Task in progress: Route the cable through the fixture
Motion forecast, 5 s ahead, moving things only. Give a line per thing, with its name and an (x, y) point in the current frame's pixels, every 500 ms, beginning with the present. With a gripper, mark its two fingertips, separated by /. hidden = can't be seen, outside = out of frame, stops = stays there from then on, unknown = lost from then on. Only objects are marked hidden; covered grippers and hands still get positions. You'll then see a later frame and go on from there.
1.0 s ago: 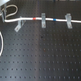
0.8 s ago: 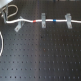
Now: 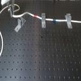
white cable with colored bands: (33, 15) (33, 14) (34, 13) (34, 12) (34, 14) stops
robot gripper: (12, 17)/(13, 16) (16, 18)/(18, 16) (19, 19)/(20, 18) (19, 16)/(20, 15) (20, 16)/(22, 15) (19, 16)/(21, 16) (19, 16)/(20, 16) (18, 16)/(19, 16) (19, 18)/(20, 18) (20, 19)/(21, 19) (20, 19)/(21, 19)

